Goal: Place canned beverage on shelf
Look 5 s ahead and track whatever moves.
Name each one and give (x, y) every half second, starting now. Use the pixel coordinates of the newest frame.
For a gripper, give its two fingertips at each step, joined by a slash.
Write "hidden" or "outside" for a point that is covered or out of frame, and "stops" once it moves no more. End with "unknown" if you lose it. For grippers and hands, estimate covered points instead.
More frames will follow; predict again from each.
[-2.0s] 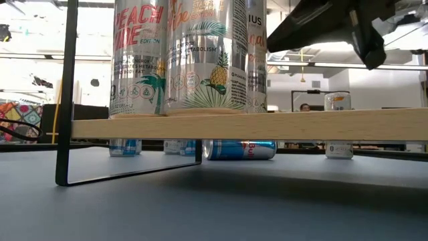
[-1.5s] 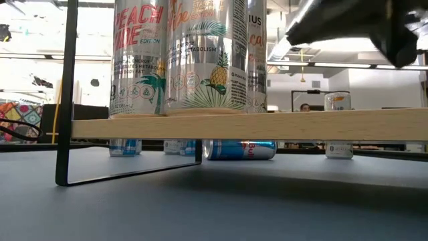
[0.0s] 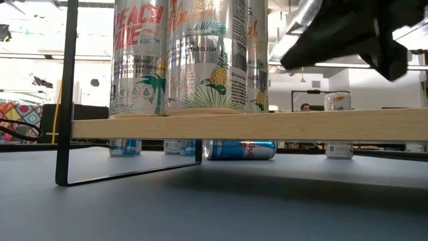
right gripper: (281, 62)/(286, 68) (309, 47)/(314, 50) (314, 43)/(322, 44) (319, 69)/(332, 69) (341, 82)/(357, 81) (332, 84)/(347, 85) (332, 90)/(346, 90) (331, 95)/(345, 94) (331, 97)/(345, 95) (331, 99)/(345, 96) (327, 98)/(342, 96)

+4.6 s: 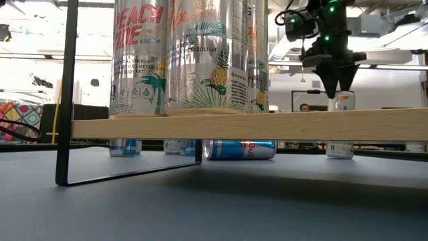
silver Celsius Tropical Vibe can: (341, 125) (339, 125) (340, 125) (339, 125) (339, 125) (338, 121) (330, 100) (328, 74) (301, 47) (300, 45) (307, 49)
right gripper: (331, 99)/(345, 96) (328, 98)/(343, 96) (329, 98)/(347, 96) (318, 86)/(339, 86) (328, 101)/(351, 98) (325, 97)/(347, 94) (319, 75)/(340, 73) (317, 42)/(345, 39) (291, 7)/(325, 6) (287, 3)/(322, 1) (290, 7)/(326, 2)

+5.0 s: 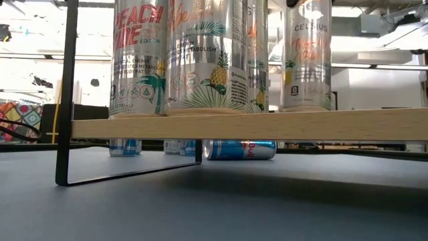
silver Celsius Tropical Vibe can: (307, 49) (309, 49) (305, 46) (300, 42) (316, 41) (324, 44) stops
right gripper: (290, 7)/(326, 2) (293, 9)/(327, 5) outside outside outside outside outside outside outside (385, 19)/(390, 26) (377, 11)/(381, 17)

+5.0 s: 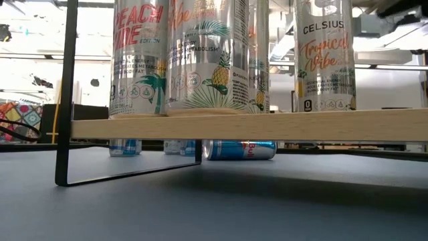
silver Celsius Tropical Vibe can: (324, 44) (324, 44) (324, 44) (324, 44) (316, 46) (305, 48) (284, 51) (276, 52) (269, 53) (265, 53) (263, 53)
right gripper: (377, 11)/(381, 17) (356, 33)/(360, 38) (357, 49)/(362, 55) (360, 65)/(365, 72) (350, 75)/(355, 82) (334, 83)/(340, 89) (312, 80)/(317, 86) (303, 75)/(308, 81) (296, 69)/(301, 75) (291, 69)/(296, 76) (289, 74)/(293, 80)

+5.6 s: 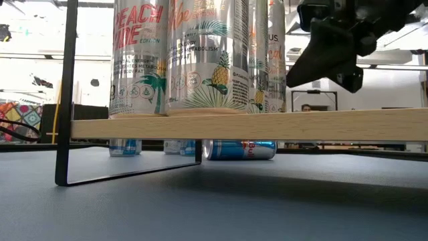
right gripper: (286, 80)/(290, 86) (280, 60)/(285, 66) (294, 66)/(299, 72) (274, 75)/(278, 80) (253, 84)/(257, 87) (243, 80)/(253, 83) (233, 76)/(248, 80) (229, 79)/(246, 84) (226, 85)/(245, 90) (224, 82)/(243, 87) (225, 94)/(244, 98)

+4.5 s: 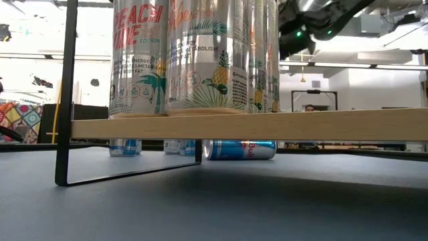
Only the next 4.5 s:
silver and blue Celsius Arctic Vibe can: hidden hidden hidden hidden hidden hidden hidden hidden (329, 37) (355, 18)
right gripper: (224, 82)/(243, 87) (225, 94)/(244, 98) (226, 102)/(244, 106) (228, 106)/(245, 110) (229, 95)/(247, 99) (230, 84)/(249, 88) outside outside outside outside

